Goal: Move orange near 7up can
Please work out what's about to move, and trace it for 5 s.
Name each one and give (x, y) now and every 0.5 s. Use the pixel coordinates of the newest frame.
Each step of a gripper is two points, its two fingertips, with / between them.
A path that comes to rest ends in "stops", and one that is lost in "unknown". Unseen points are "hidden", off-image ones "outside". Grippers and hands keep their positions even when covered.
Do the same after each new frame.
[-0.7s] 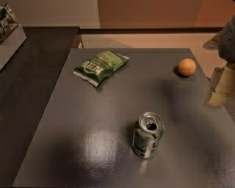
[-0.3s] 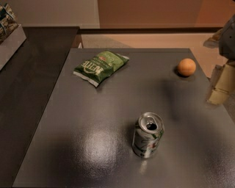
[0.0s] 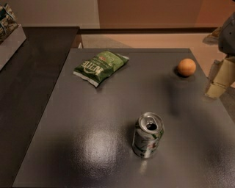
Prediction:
orange: (187, 67) (187, 67) (187, 67) (187, 67) (187, 67) (187, 67) (186, 67) (185, 68) (184, 69) (184, 72) (183, 81)
robot gripper: (208, 100)/(204, 41) (201, 90)/(204, 38) (197, 83)/(206, 36) (194, 79)/(207, 39) (189, 79)/(202, 45) (182, 82)/(194, 52) (179, 82)/(189, 58) (179, 79)/(185, 63) (180, 77)/(184, 65) (181, 81)/(184, 67) (181, 91)/(180, 74)

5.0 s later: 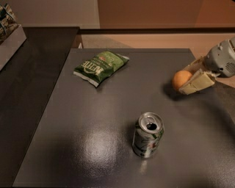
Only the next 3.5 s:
orange: (183, 81) (177, 94) (173, 106) (170, 117) (167, 124) (163, 126) stops
robot gripper: (181, 91)/(180, 74) (177, 106)/(173, 85) (173, 120)/(167, 96) (171, 131)/(163, 106) (168, 139)/(160, 113) (164, 140)/(157, 114) (172, 149)/(157, 105) (181, 158)/(158, 95)

